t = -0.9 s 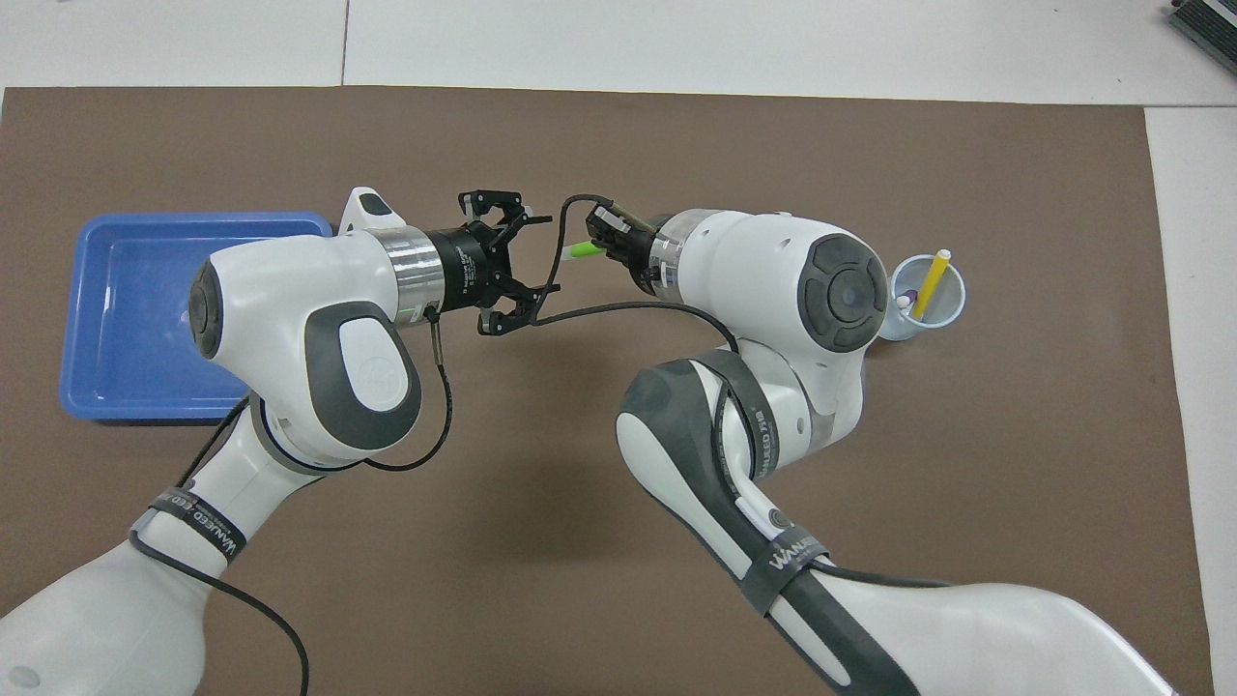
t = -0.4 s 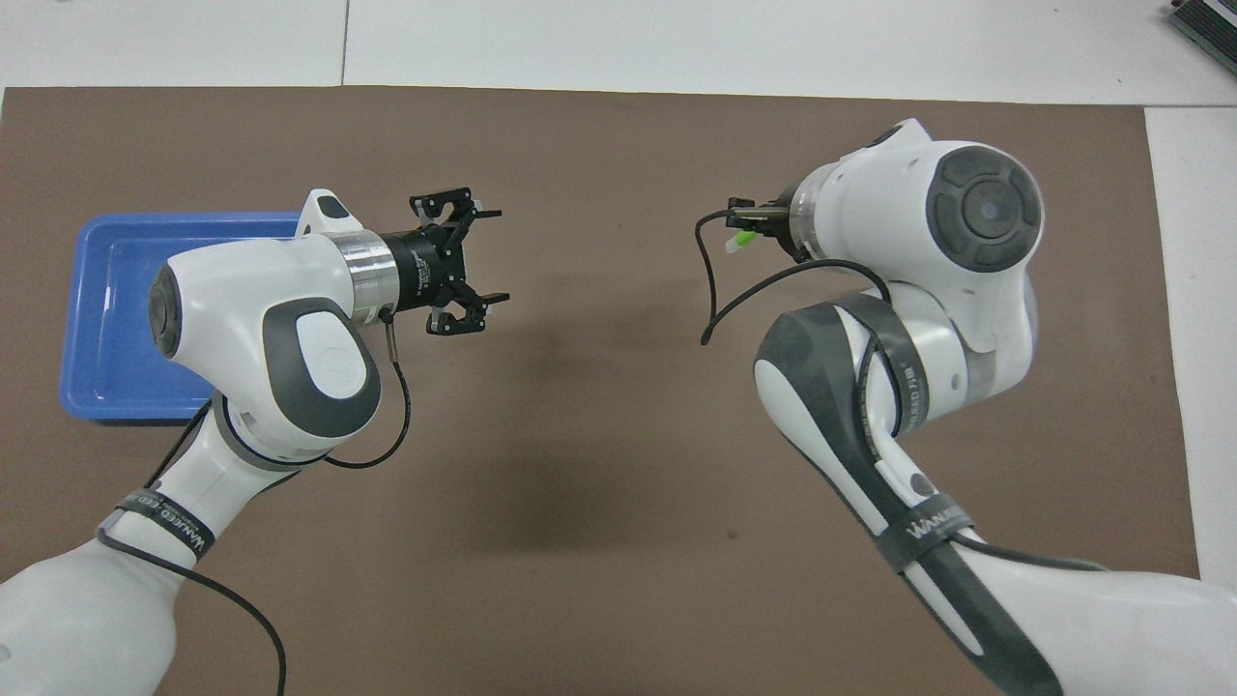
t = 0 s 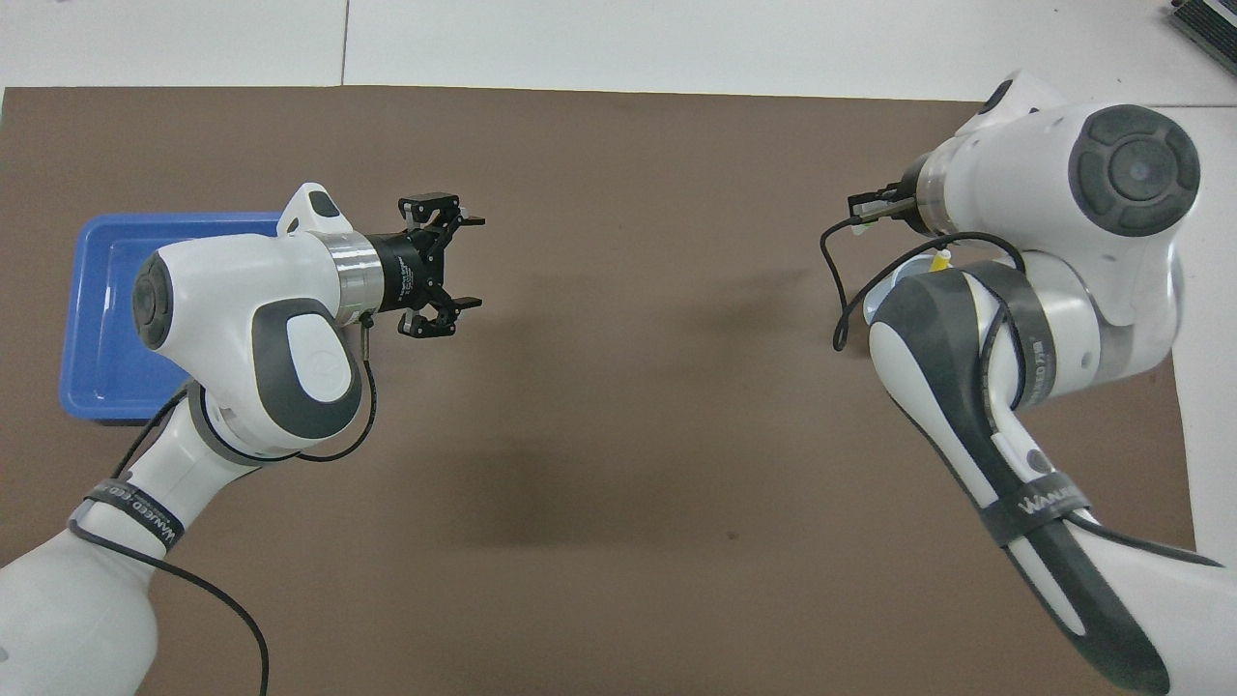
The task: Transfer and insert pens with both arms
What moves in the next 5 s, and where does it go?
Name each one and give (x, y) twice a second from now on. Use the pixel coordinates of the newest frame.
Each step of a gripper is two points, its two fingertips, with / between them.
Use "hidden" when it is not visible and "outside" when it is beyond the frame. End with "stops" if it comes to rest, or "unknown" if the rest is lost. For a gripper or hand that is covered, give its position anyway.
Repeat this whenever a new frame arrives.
green pen: hidden (926, 245) (931, 274) (917, 284) (907, 289) (901, 293) stops
robot's left gripper: (475, 218)/(474, 292) (433, 248)/(401, 313) (377, 258)/(320, 306) (259, 262)/(176, 276) (220, 274)/(121, 277) (166, 305)/(54, 313) (130, 309)/(17, 323) (121, 312)/(8, 328) (127, 315)/(15, 330) stops
robot's right gripper: (887, 198)/(872, 201) (951, 217)/(935, 221) (958, 249)/(943, 252) (949, 248)/(934, 252) (946, 245)/(931, 249) (965, 241)/(911, 254) (977, 239)/(898, 255) (945, 239)/(864, 247) (983, 263)/(896, 265) (1036, 311)/(939, 311) (1055, 326)/(952, 328)

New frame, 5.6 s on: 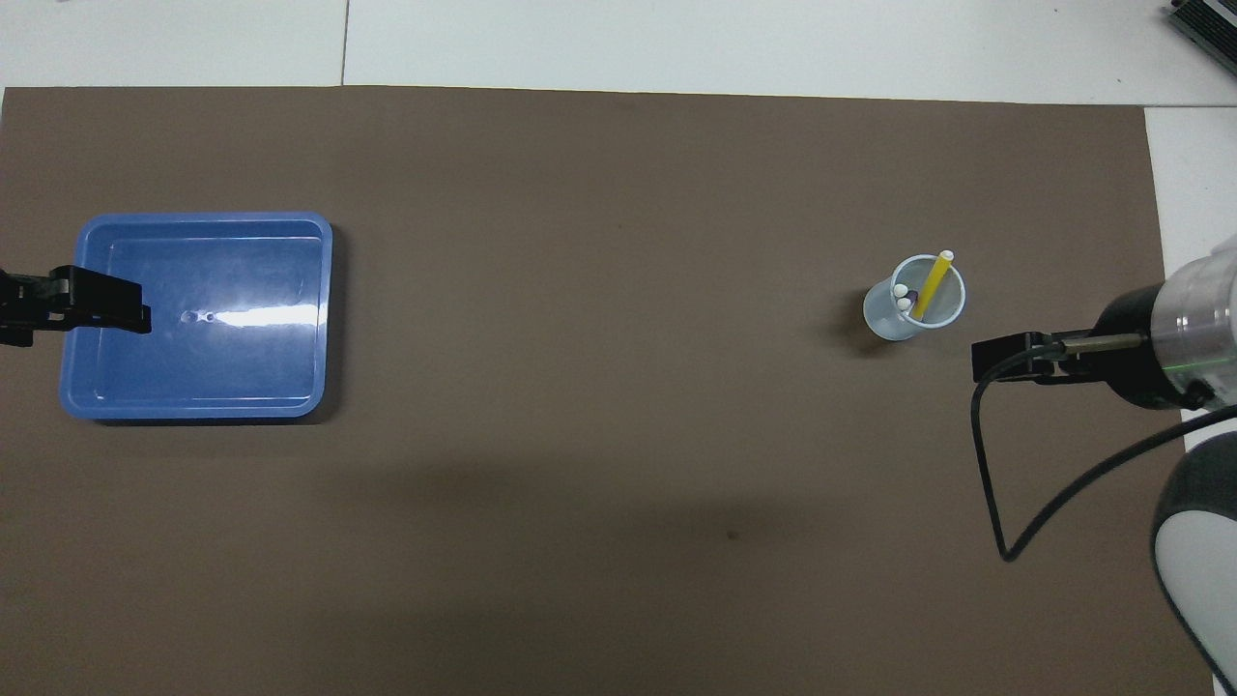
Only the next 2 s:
robot's left gripper: (137, 317)/(24, 331) (160, 320)/(48, 330) (305, 351)/(196, 339) (269, 340)/(159, 334) (269, 341)/(159, 334)

